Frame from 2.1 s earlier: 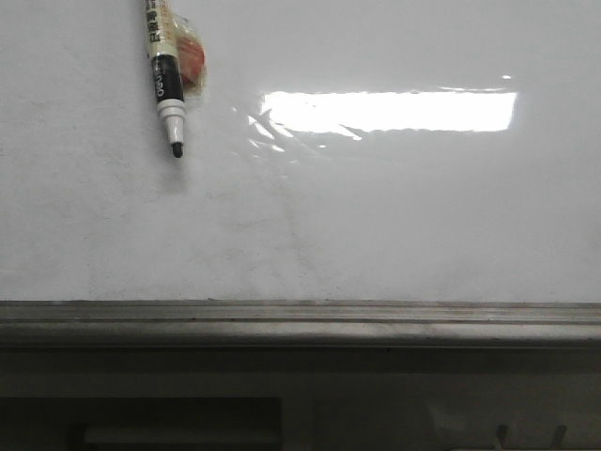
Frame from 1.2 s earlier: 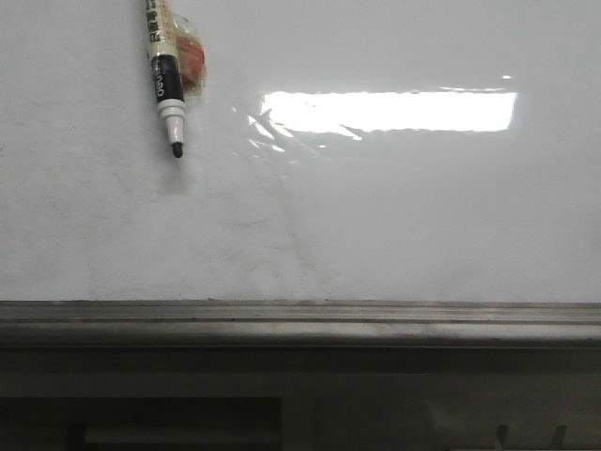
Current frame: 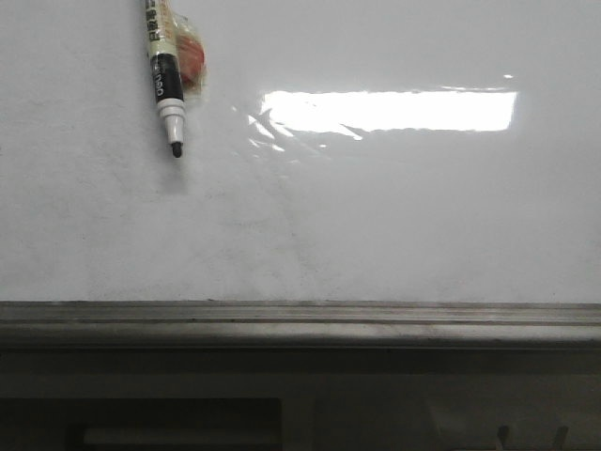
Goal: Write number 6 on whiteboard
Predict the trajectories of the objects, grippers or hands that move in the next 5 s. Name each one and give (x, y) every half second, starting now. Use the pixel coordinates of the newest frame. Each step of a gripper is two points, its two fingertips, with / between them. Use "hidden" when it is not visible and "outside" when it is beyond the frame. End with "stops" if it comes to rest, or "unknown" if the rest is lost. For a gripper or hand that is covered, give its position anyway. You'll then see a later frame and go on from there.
black marker with taped red magnet: (173, 62) (173, 62) (173, 62) (175, 63) (188, 70) (205, 90) (209, 91) (213, 87) (236, 74) (324, 21) hidden
left gripper: outside outside outside (194, 57)/(125, 86) (199, 89)/(174, 92) (202, 130)/(179, 121) (204, 137)/(181, 126) (209, 128)/(186, 118) (213, 121)/(190, 113) outside outside
right gripper: outside outside outside outside outside (563, 0)/(550, 19) (373, 0)/(379, 17) (264, 1)/(283, 27) (246, 2)/(269, 28) outside outside

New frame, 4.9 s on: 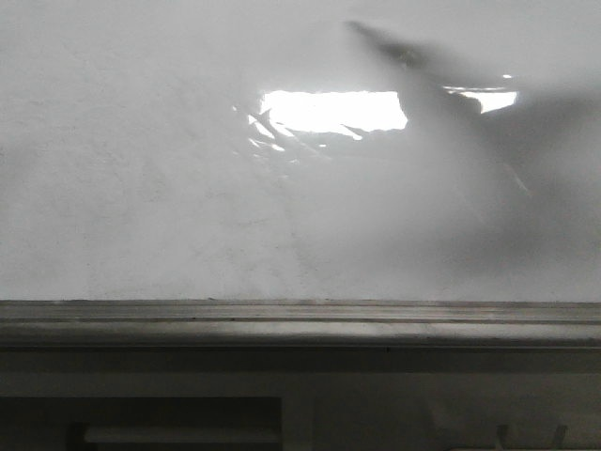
black marker with taped red magnet: hidden (423, 99) (399, 56) (383, 45) (340, 46) (299, 48) (290, 42) (137, 32) (74, 51) (98, 67) (100, 70)
left gripper: outside outside outside outside outside (289, 59)/(261, 61) (287, 65)/(259, 62) (155, 27)/(129, 25) (96, 61)/(70, 65) (113, 99)/(87, 106) (117, 81)/(73, 92)
right gripper: outside (455, 40)/(479, 54) (430, 0)/(454, 11) outside outside outside outside outside outside outside outside

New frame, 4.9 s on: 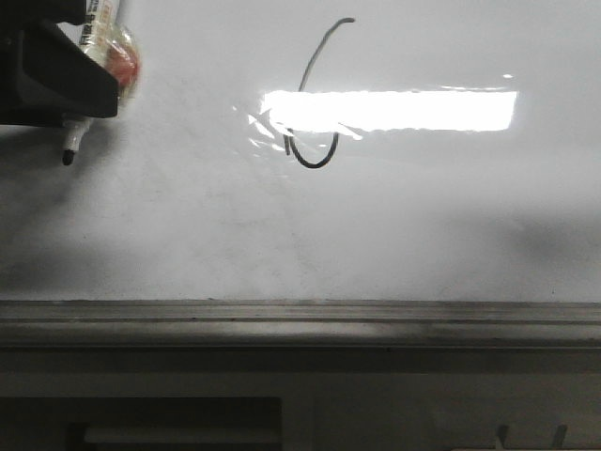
left gripper: (116, 98)/(89, 105) (122, 13)/(9, 39) outside outside outside outside outside outside outside outside outside

